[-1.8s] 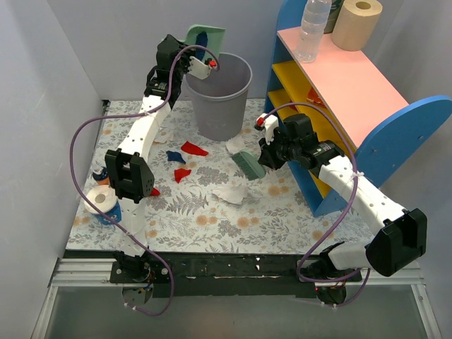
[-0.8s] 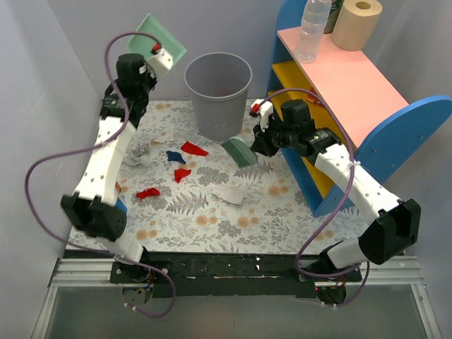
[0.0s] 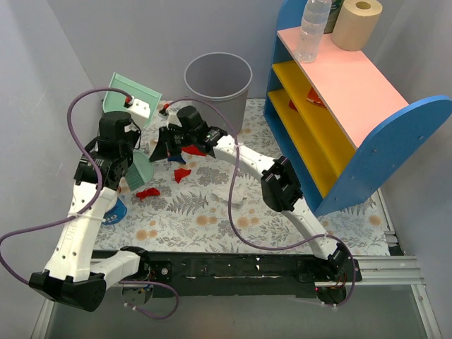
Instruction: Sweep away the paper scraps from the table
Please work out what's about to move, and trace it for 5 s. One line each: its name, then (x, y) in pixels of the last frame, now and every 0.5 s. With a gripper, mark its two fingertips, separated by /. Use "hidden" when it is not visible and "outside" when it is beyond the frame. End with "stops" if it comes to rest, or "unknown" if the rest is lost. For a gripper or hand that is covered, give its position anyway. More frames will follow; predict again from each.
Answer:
green dustpan: (131, 99) (128, 97) (136, 100) (130, 98) (126, 100) (128, 108) (140, 120) (162, 150) (176, 185) (178, 196) (179, 197)
green hand brush: (142, 168) (160, 186) (203, 178) (169, 151) (147, 144) (148, 156) (179, 171) (207, 167) (230, 155) (235, 147) (222, 147)
dark blue paper scrap: (175, 157) (175, 157) (175, 157) (175, 157) (175, 157) (179, 158) (190, 162) hidden (219, 162) stops
small red paper scrap: (182, 174) (182, 174) hidden (204, 175) (204, 176) (204, 177) (205, 178) (223, 173) (232, 171) stops
narrow red paper scrap: (148, 193) hidden (211, 190) (209, 190) (208, 190) (208, 190) (208, 190) (221, 181) (227, 177) stops
grey crumpled paper scrap: (137, 155) (137, 155) (137, 155) (137, 155) hidden hidden (172, 177) (192, 178) (205, 177) stops
large white paper scrap: (230, 194) (230, 194) (234, 194) (234, 194) (234, 194) (234, 194) (234, 194) (244, 192) (250, 191) stops
small white paper scrap: (163, 138) (163, 138) (163, 138) (163, 138) (163, 138) (165, 137) (173, 136) stops
robot's left gripper: (113, 137)/(122, 140) (111, 136)/(119, 139) (118, 137)/(126, 140) (112, 134)/(121, 137) (103, 142)/(112, 145) (103, 142)/(112, 145) (113, 151)/(121, 154) (138, 168)/(144, 173) (145, 198)/(147, 204) stops
robot's right gripper: (151, 159)/(152, 159) (174, 176)/(174, 176) (213, 168)/(214, 168) (163, 139)/(163, 139) (157, 137)/(157, 137) (158, 151)/(158, 151) (189, 163)/(190, 163) (221, 176)/(222, 176) (236, 149)/(236, 148) (243, 143)/(243, 142) (224, 146)/(224, 145)

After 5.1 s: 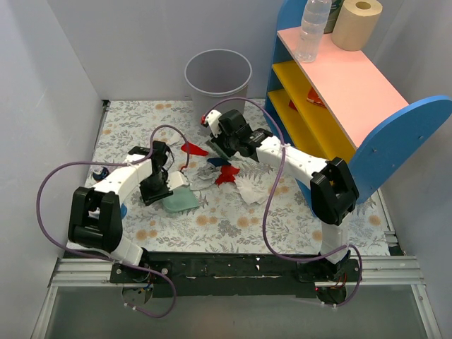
green dustpan: (179, 198) (191, 189) (192, 187) (195, 189) (200, 189) (205, 176) (213, 135) (216, 82) (212, 52) (213, 49) (205, 37)
green hand brush: (220, 147) (207, 164) (216, 149) (219, 157) (218, 158) (225, 140) (245, 139) (255, 152) (255, 161) (254, 162) (252, 159)
dark blue paper scrap: (219, 162) (200, 176) (199, 174) (202, 178) (203, 181) (205, 171) (211, 133) (216, 88) (221, 68) (217, 79) hidden
small red paper scrap: (230, 171) (215, 185) (218, 184) (218, 185) (220, 183) (223, 182) stops
narrow red paper scrap: (225, 179) (227, 189) stops
grey crumpled paper scrap: (205, 176) (191, 189) (191, 187) (193, 191) (197, 191) (202, 181) (207, 147) (212, 102) (214, 80) hidden hidden
robot's left gripper: (146, 199)/(148, 205) (162, 191)/(165, 196) (165, 186)/(168, 192) (160, 193)/(162, 199) (169, 193)/(172, 199) (174, 189)/(177, 195) (179, 157)/(183, 163) (183, 111)/(188, 116) (183, 80)/(188, 85) (180, 45)/(181, 52) (178, 30)/(177, 36)
robot's right gripper: (223, 147)/(223, 147) (208, 158)/(208, 157) (221, 140)/(222, 139) (228, 154)/(229, 153) (220, 155)/(220, 154) (228, 141)/(229, 141) (259, 130)/(260, 130) (263, 150)/(264, 149) (263, 158)/(264, 157) stops

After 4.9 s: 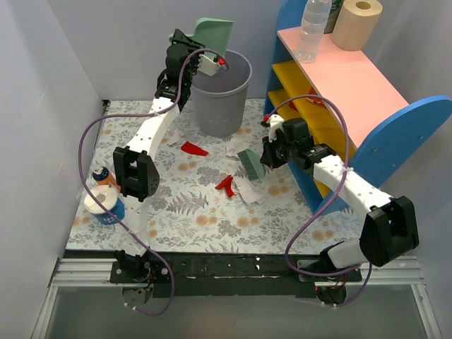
green dustpan: (210, 37) (182, 37) (166, 72) (149, 103) (131, 107) (138, 118) (159, 139) (181, 176) (191, 196) stops
green hand brush: (254, 163) (246, 142) (211, 130) (173, 129) (171, 123) (184, 138) (207, 161) (222, 157) (234, 163) (246, 168) (251, 166)
large red paper scrap: (194, 149) (194, 149) (194, 149) (194, 149) (194, 149) (200, 153) (219, 162) (232, 167) stops
small white paper scrap: (175, 136) (175, 136) (175, 136) (174, 137) (174, 138) hidden hidden (218, 180) stops
robot's left gripper: (179, 32)/(178, 38) (160, 28)/(164, 35) (143, 126)/(151, 129) (132, 137)/(140, 140) (112, 143)/(120, 146) (111, 145)/(119, 149) (131, 169)/(138, 172) (150, 196)/(154, 201) (161, 210)/(164, 216) (163, 205)/(167, 213) (164, 207)/(167, 212)
robot's right gripper: (262, 160)/(263, 159) (260, 151)/(261, 150) (223, 140)/(223, 139) (178, 124)/(179, 124) (181, 123)/(181, 124) (191, 137)/(192, 138) (222, 162)/(223, 162) (224, 151)/(224, 151) (243, 160)/(243, 160) (253, 163)/(253, 162) (259, 161)/(260, 160)

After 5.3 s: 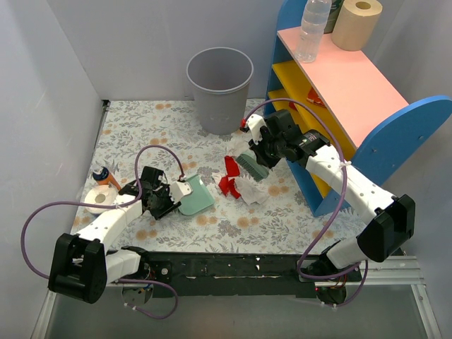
green dustpan: (194, 196) (194, 196) (189, 198) (201, 196) (203, 195) (200, 192) (205, 184) (206, 182) (206, 181) (208, 178) (210, 174)
green hand brush: (254, 165) (254, 164) (264, 160) (248, 182) (238, 169) (240, 158) (225, 163) (230, 150) (240, 122) (244, 139) (243, 144)
large red paper scrap: (232, 167) (232, 167) (232, 167) (232, 167) (232, 167) (232, 167) (218, 169) (218, 170) (218, 170) (218, 167) (220, 164)
small red paper scrap: (224, 184) (224, 184) (224, 184) (217, 188) (201, 189) (199, 185) (204, 179) (205, 177) hidden hidden hidden
narrow red paper scrap: (233, 189) (233, 189) (232, 189) (220, 190) (208, 185) (201, 184) (205, 179) (207, 177) (207, 176) (208, 173) (210, 169)
large white paper scrap: (250, 191) (250, 191) (249, 191) (236, 192) (216, 193) (208, 192) (210, 187) (212, 183) (211, 183) (213, 180) (215, 176)
robot's left gripper: (164, 208)/(167, 214) (163, 209)/(166, 215) (156, 205)/(158, 211) (168, 196)/(169, 202) (179, 192)/(181, 198) (170, 196)/(173, 201) (173, 192)/(176, 197) (177, 189)/(180, 194) (176, 191)/(179, 196) (177, 188)/(181, 193) (182, 188)/(185, 193)
robot's right gripper: (259, 161)/(259, 160) (258, 160)/(259, 159) (268, 156)/(269, 156) (253, 176)/(254, 176) (234, 162)/(235, 161) (243, 148)/(244, 147) (228, 159)/(229, 159) (236, 147)/(237, 147) (242, 118)/(243, 118) (244, 138)/(245, 137) (242, 141)/(242, 141)

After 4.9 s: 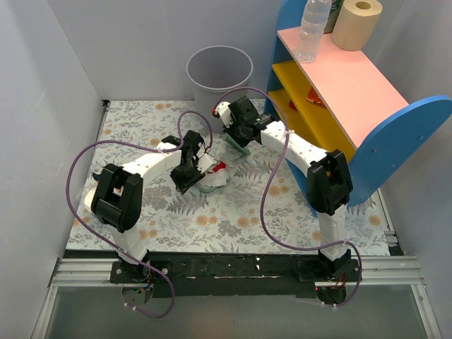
green dustpan: (210, 177) (213, 163) (219, 115) (220, 81) (206, 44) (201, 35) (196, 37) (184, 38) (179, 78) (197, 169) (197, 188)
green hand brush: (239, 143) (263, 145) (270, 152) (268, 155) (267, 159) (266, 159) (264, 158) (261, 159) (260, 159) (258, 155) (259, 155)
large red paper scrap: (219, 167) (223, 153) (226, 105) (227, 68) (220, 36) (218, 40) hidden hidden hidden hidden hidden
narrow red paper scrap: (210, 172) (213, 160) hidden hidden (201, 47) (194, 46) hidden hidden hidden hidden hidden
large white paper scrap: (215, 178) (218, 167) (222, 124) (227, 89) (220, 60) (211, 61) hidden hidden hidden hidden hidden
small white paper scrap: hidden hidden (213, 107) (214, 72) (200, 44) (197, 40) hidden hidden hidden hidden hidden
robot's left gripper: (180, 189)/(184, 193) (182, 181)/(186, 186) (185, 142)/(190, 148) (188, 108)/(193, 113) (178, 76)/(184, 81) (168, 53)/(172, 59) (157, 34)/(156, 40) (153, 33)/(154, 40) (151, 109)/(157, 115) (162, 185)/(166, 190) (167, 203)/(171, 208)
robot's right gripper: (240, 141)/(240, 140) (260, 142)/(261, 141) (269, 149)/(270, 148) (269, 151)/(270, 150) (269, 156)/(270, 155) (268, 156)/(268, 156) (266, 157)/(267, 156) (264, 156)/(265, 156) (262, 154)/(262, 153) stops

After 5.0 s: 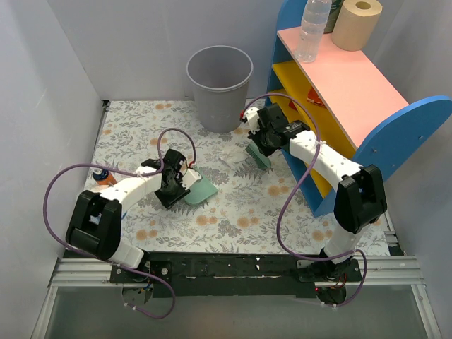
green dustpan: (197, 188) (200, 188) (205, 180) (208, 176) (210, 178) (211, 172) (216, 121) (215, 65) (212, 36) (205, 36) (196, 30)
green hand brush: (259, 155) (262, 156) (262, 148) (249, 143) (232, 150) (241, 148) (260, 153) (264, 159) (259, 162) (257, 164) (256, 165)
white crumpled paper scrap: (233, 156) (233, 156) (233, 156) (231, 156) (219, 168) (210, 173) (214, 123) (217, 68) (214, 43) hidden hidden
robot's left gripper: (167, 203)/(170, 208) (171, 207)/(178, 214) (173, 204)/(177, 209) (175, 193)/(178, 198) (180, 188)/(184, 193) (179, 197)/(183, 202) (185, 161)/(190, 166) (191, 92)/(196, 97) (182, 60)/(187, 66) (160, 35)/(160, 41) (157, 31)/(158, 38)
robot's right gripper: (262, 151)/(262, 150) (266, 152)/(267, 152) (264, 144)/(265, 144) (253, 138)/(254, 137) (223, 157)/(223, 156) (246, 146)/(246, 145) (269, 148)/(270, 148) (269, 154)/(269, 154) (264, 157)/(265, 156) (262, 158)/(263, 158) (261, 160)/(262, 159)

